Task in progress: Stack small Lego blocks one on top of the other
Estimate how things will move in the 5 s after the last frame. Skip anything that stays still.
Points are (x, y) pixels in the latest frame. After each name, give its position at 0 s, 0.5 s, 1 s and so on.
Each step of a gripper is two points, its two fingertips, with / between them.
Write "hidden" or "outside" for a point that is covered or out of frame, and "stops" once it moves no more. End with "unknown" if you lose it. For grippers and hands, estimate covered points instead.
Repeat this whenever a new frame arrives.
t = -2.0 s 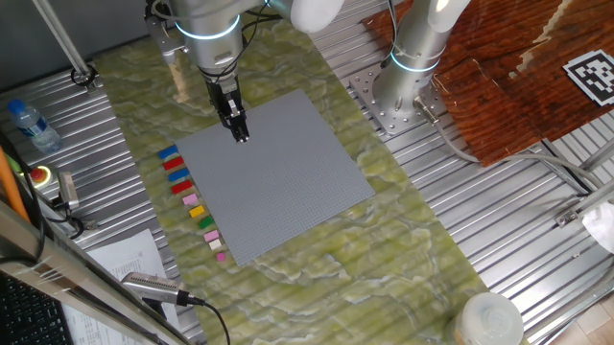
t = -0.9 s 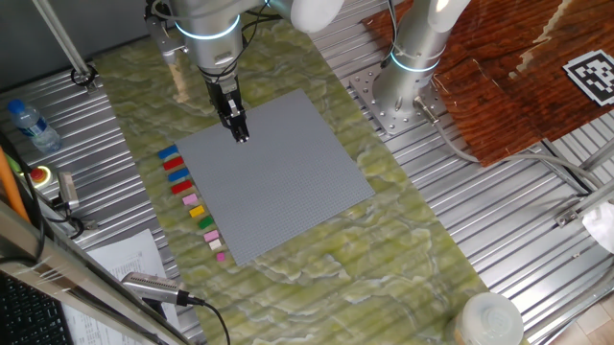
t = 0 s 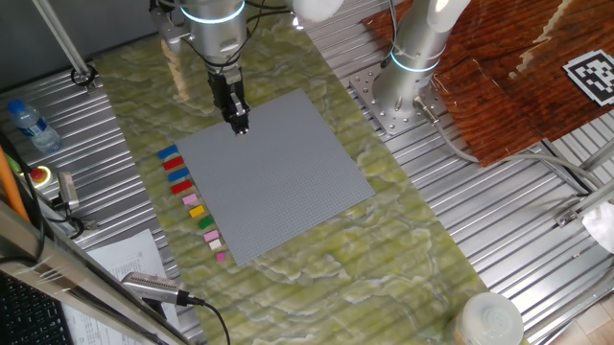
gripper: (239, 135)/(229, 120) (235, 129)/(233, 126) (234, 128)/(234, 128) (232, 128)/(232, 128) (220, 133)/(220, 133) (204, 138)/(200, 133) (186, 138)/(186, 138) (179, 141)/(179, 141) (176, 140)/(176, 140) (170, 143)/(170, 142) (170, 146)/(166, 141)

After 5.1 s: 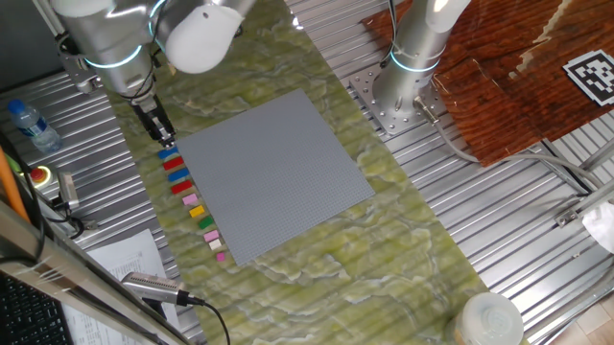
gripper: (170, 146)/(166, 141) (173, 146)/(169, 141) (175, 146)/(169, 135) (174, 144)/(170, 137) (174, 147)/(168, 136) (175, 146)/(169, 136) (175, 146)/(169, 136) (175, 146)/(169, 136) (189, 142)/(184, 132) (181, 144)/(177, 139) (179, 146)/(176, 140)

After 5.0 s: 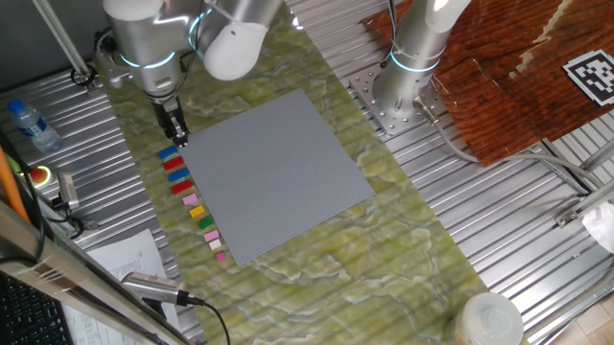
gripper: (179, 145)/(176, 140) (180, 147)/(174, 137) (179, 149)/(172, 138) (174, 153)/(168, 142) (173, 153)/(168, 144) (170, 155)/(166, 149) (170, 154)/(167, 148) stops

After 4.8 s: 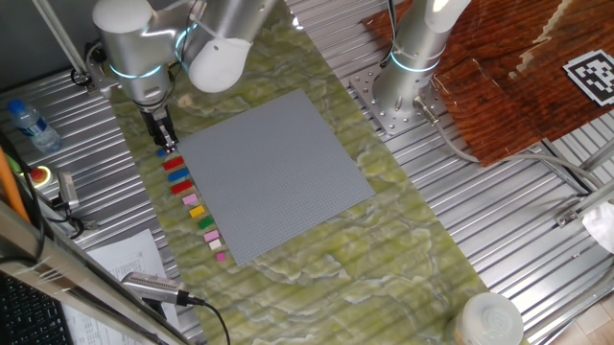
blue Lego brick: (167, 150) (170, 151) (177, 163) (190, 164) (207, 164) (216, 168) stops
gripper: (169, 152)/(167, 148) (172, 153)/(170, 149) (183, 166)/(181, 162) (196, 165)/(194, 161) (210, 165)/(208, 161) (217, 170)/(215, 166) stops

